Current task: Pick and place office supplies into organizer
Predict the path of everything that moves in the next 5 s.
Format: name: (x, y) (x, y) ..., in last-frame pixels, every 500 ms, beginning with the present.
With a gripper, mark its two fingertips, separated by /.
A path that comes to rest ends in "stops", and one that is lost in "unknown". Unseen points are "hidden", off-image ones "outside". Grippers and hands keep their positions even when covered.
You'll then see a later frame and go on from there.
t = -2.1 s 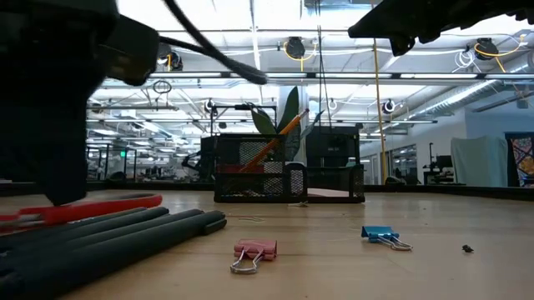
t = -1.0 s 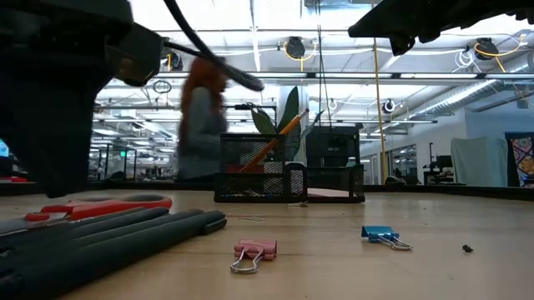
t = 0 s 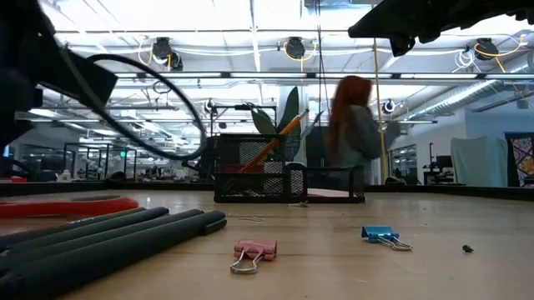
red-handled scissors: (42, 208) (38, 208) (38, 208) (38, 208) (38, 208) (41, 206) (73, 173) (118, 126) (187, 66) (246, 39) (275, 72)
robot's left gripper: outside (3, 206)/outside (43, 172)/(22, 174) (31, 202)/outside (28, 227)/outside (32, 228)/(9, 236) (61, 208)/(46, 213) (111, 140)/(105, 137) (206, 50)/(205, 43) (253, 26)/(257, 22) (274, 80)/(279, 79)

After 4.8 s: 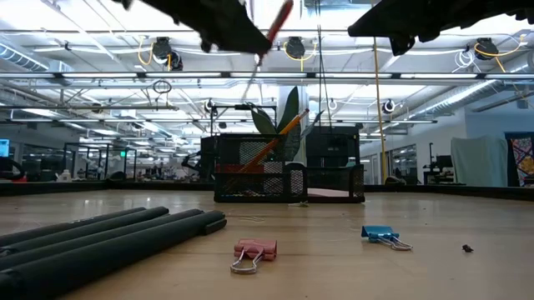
red-handled scissors: (267, 44) (277, 94) (271, 119) (263, 130) (262, 130) (260, 132) (264, 134) (270, 140) stops
robot's left gripper: (267, 50)/(271, 47) (274, 103)/(279, 103) (270, 119)/(275, 119) (259, 132)/(264, 132) (256, 135)/(261, 135) (254, 139)/(259, 139) (256, 138)/(262, 138) (258, 131)/(265, 132) (237, 0)/outside outside (100, 25)/(99, 25)
robot's right gripper: (351, 29)/(351, 30) (351, 31)/(351, 31) (351, 32)/(351, 32) (351, 32)/(351, 32) (351, 32)/(351, 32) (351, 31)/(351, 31) (351, 30)/(351, 31) (351, 30)/(351, 31) (352, 34)/(352, 34) (353, 21)/(353, 21) (352, 15)/(351, 15)

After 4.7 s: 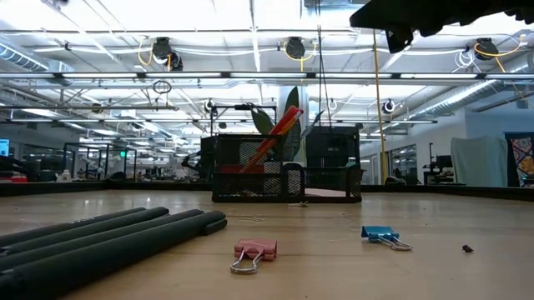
robot's left gripper: outside (133, 56)/(133, 55) outside outside outside (94, 67)/(90, 66) (154, 92)/(152, 91) (105, 89)/(105, 88) (103, 101)/(102, 78) (84, 121)/(120, 92) (95, 166)/(141, 154)
robot's right gripper: (353, 19)/(352, 19) (351, 11)/(351, 11) (351, 14)/(351, 14) (351, 14)/(351, 15) (351, 15)/(351, 16) (354, 43)/(354, 43) (329, 24)/(329, 24) (330, 16)/(329, 16) (349, 37)/(348, 37) outside outside

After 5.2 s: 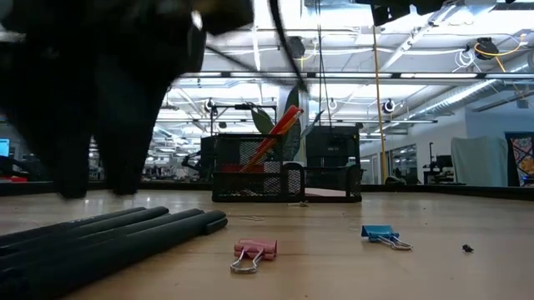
black pen: (63, 228) (62, 234) (71, 227) (124, 137) (177, 48) hidden hidden hidden (254, 68) (255, 83) (258, 106)
black pen: (79, 233) (102, 244) (93, 242) (111, 238) (128, 235) (135, 233) stops
black pen: (97, 242) (130, 257) (128, 257) (134, 250) (140, 243) stops
black pen: (113, 254) (207, 258) (207, 258) (207, 254) (207, 249) stops
pink binder clip: (254, 254) (259, 253) (259, 253) (268, 255) (277, 257) stops
blue binder clip: (385, 237) (385, 237) (385, 237) (396, 239) (408, 241) (413, 242) stops
robot's left gripper: (78, 198)/(124, 193) (35, 240)/(77, 248) (81, 245)/(87, 248) (141, 212)/(143, 213) (206, 74)/(206, 73) outside outside outside (248, 50)/(248, 49) (267, 89)/(267, 88) (264, 107)/(263, 107)
robot's right gripper: outside outside outside outside (363, 7)/(362, 7) (362, 5)/(362, 5) (362, 3)/(361, 4) (364, 14)/(364, 14) (352, 18)/(351, 19) (348, 24)/(348, 25) (348, 25)/(348, 25)

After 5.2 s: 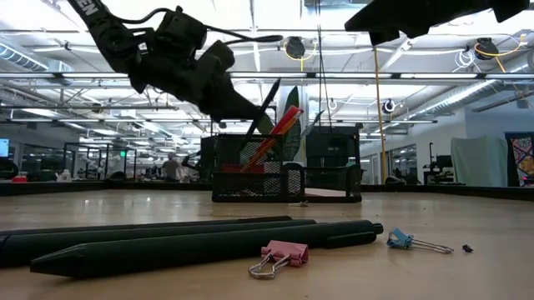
black pen: (259, 116) (263, 138) (261, 141) (258, 144) stops
robot's left gripper: (261, 116)/(261, 115) (265, 137)/(265, 136) (260, 147)/(260, 147) (258, 143)/(258, 142) (259, 132)/(259, 130) (231, 12)/(227, 2) outside outside (125, 57)/(124, 56) (135, 82)/(135, 82) (184, 133)/(177, 127)

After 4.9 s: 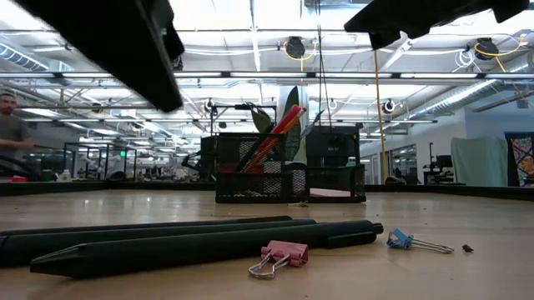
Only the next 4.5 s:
black pen: (135, 233) (135, 233) (135, 233) (133, 232) (151, 223) (168, 193) (222, 2) hidden hidden (221, 25)
robot's left gripper: (179, 106)/(174, 101) (227, 160)/(219, 149) (235, 192)/(225, 187) (209, 250)/(198, 263) (177, 265)/(172, 270) (213, 194)/(213, 194) outside outside outside outside

